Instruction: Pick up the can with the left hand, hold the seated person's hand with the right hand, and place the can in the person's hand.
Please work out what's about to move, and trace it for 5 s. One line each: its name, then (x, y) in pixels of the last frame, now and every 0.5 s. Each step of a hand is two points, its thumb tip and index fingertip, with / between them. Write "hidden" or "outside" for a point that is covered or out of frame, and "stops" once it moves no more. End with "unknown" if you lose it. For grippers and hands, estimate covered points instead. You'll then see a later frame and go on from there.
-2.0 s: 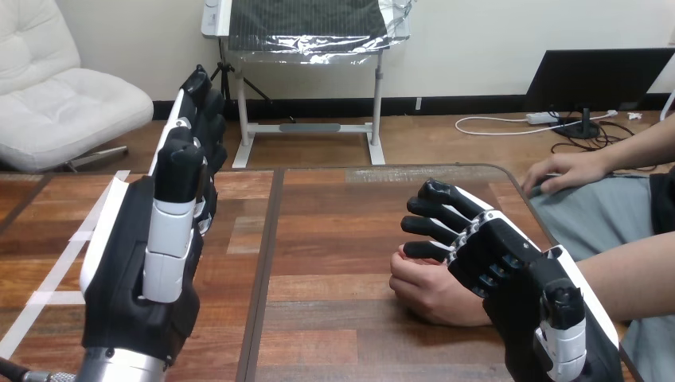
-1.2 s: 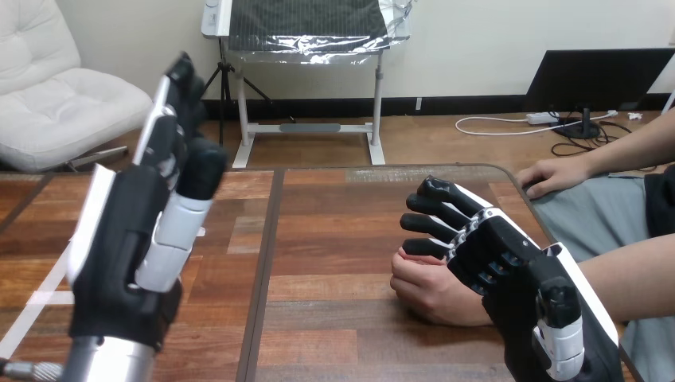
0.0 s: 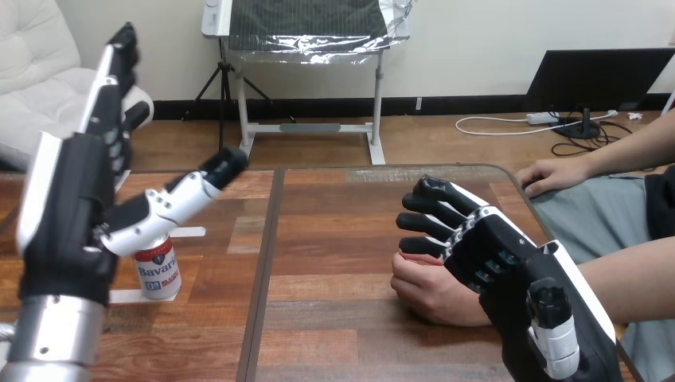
left robot hand: (239, 155)/(129, 24) (216, 156)/(112, 33) (203, 169)/(110, 55) (199, 193)/(121, 89) (195, 218)/(132, 123) (194, 236)/(139, 149) (195, 249)/(143, 166) (197, 256)/(146, 176) stops

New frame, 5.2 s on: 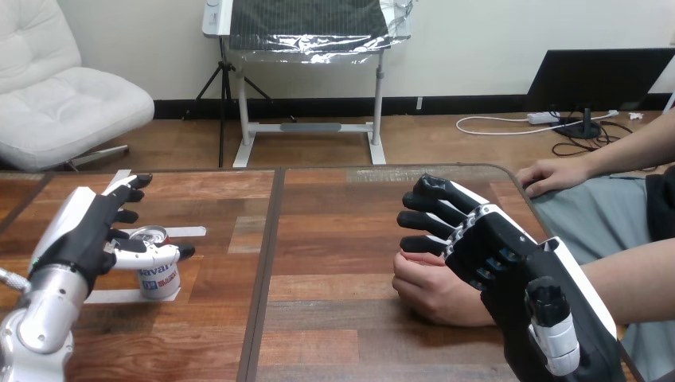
left robot hand: (193, 250)/(150, 177) (191, 249)/(150, 179) (194, 247)/(152, 178) (197, 245)/(155, 177) (199, 243)/(157, 175) (194, 227)/(149, 167) (187, 209)/(138, 157) (182, 190)/(133, 139) (177, 170)/(128, 121) (174, 172)/(119, 118) (173, 182)/(113, 120)

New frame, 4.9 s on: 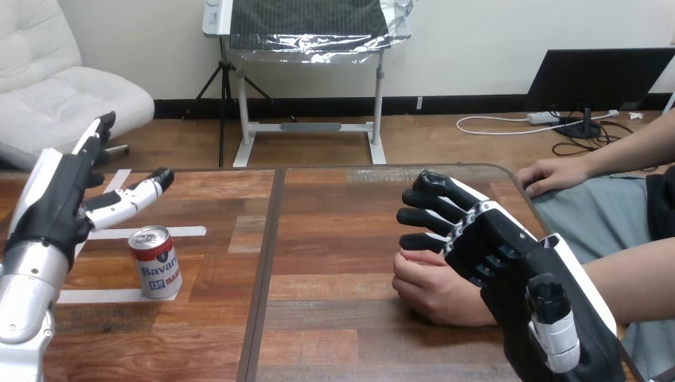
left robot hand: (171, 173)/(113, 115) (183, 216)/(115, 139) (193, 256)/(129, 171) (196, 257)/(134, 176) (199, 258)/(138, 181) (201, 265)/(142, 192) (202, 278)/(148, 214) (202, 280)/(154, 222) (199, 280)/(155, 222) (195, 283)/(151, 225) (188, 285)/(147, 226)

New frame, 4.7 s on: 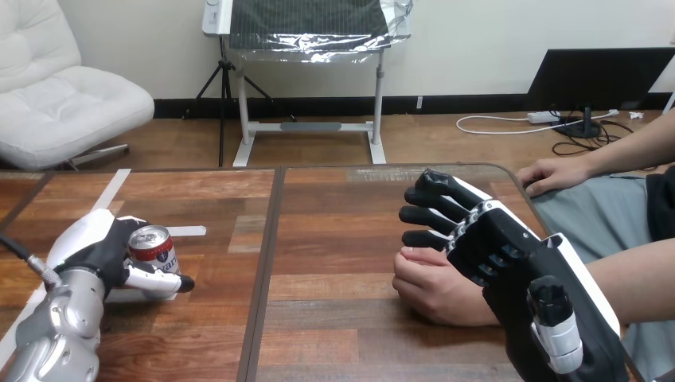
white and red drink can: (155, 263) (154, 263) (155, 264) (157, 267) (159, 270) (160, 270) (160, 271) (164, 273) (165, 274) (166, 275) (171, 269)
left robot hand: (193, 284)/(149, 226) (185, 286)/(147, 227) (181, 284)/(148, 228) (177, 280)/(152, 231) (181, 277)/(158, 233) (186, 276)/(164, 234) (187, 275)/(166, 235) (191, 277)/(167, 236) (195, 278)/(168, 237) (196, 278)/(167, 238) (201, 273)/(171, 232)
right robot hand: (547, 283)/(420, 176) (550, 283)/(423, 175) (550, 283)/(424, 175) (551, 283)/(424, 175) (551, 283)/(424, 175) (551, 283)/(424, 175) (551, 283)/(424, 175) (551, 281)/(425, 174) (549, 280)/(424, 174) (532, 281)/(419, 176) (510, 278)/(418, 177)

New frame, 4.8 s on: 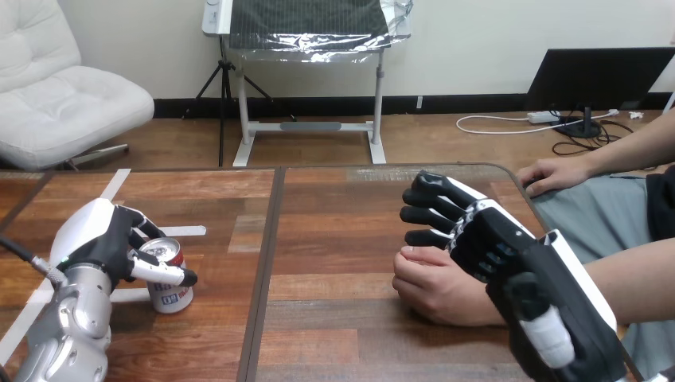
white and red drink can: (167, 275) (179, 261) (191, 246) (204, 220) (216, 192) (224, 179) (228, 172) (229, 164) (228, 157) (227, 156) (234, 157)
left robot hand: (196, 279)/(167, 238) (208, 265)/(177, 222) (220, 252)/(188, 205) (234, 228)/(203, 178) (247, 203)/(216, 148) (256, 191)/(226, 134) (260, 184)/(230, 126) (262, 177)/(233, 119) (260, 170)/(232, 113) (260, 168)/(232, 112) (267, 170)/(238, 112)
right robot hand: (519, 282)/(416, 177) (496, 272)/(422, 176) (473, 262)/(428, 174) (464, 264)/(443, 178) (464, 270)/(462, 184) (459, 300)/(462, 206) (460, 324)/(457, 224) (466, 342)/(452, 237) (477, 355)/(456, 247) (485, 357)/(463, 248) (491, 360)/(471, 248)
human hand on the left: (403, 251)/(406, 263) (403, 251)/(406, 262) (403, 250)/(406, 262) (402, 250)/(406, 262) (401, 250)/(405, 262) (401, 250)/(405, 262) (402, 250)/(406, 261) (404, 249)/(407, 261) (405, 249)/(409, 261) (411, 247)/(416, 260) (417, 246)/(420, 259)

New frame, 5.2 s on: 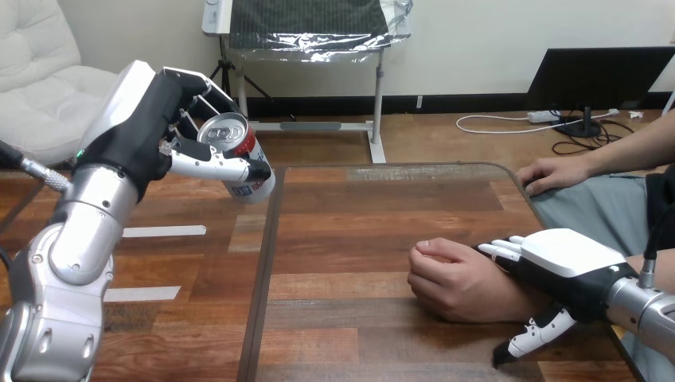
right robot hand: (495, 358)/(474, 248) (499, 352)/(480, 246) (502, 349)/(485, 247) (506, 345)/(489, 242) (510, 340)/(494, 232) (510, 334)/(498, 223) (508, 323)/(503, 213) (506, 305)/(510, 199) (509, 283)/(521, 181) (523, 257)/(543, 158) (527, 238)/(548, 136)
human hand on the left: (419, 245)/(422, 257) (422, 244)/(427, 256) (424, 241)/(429, 254) (426, 240)/(431, 252) (429, 238)/(433, 251) (432, 237)/(437, 249) (435, 232)/(440, 245) (436, 224)/(442, 238) (436, 219)/(442, 234) (433, 223)/(440, 237) (430, 233)/(438, 246)

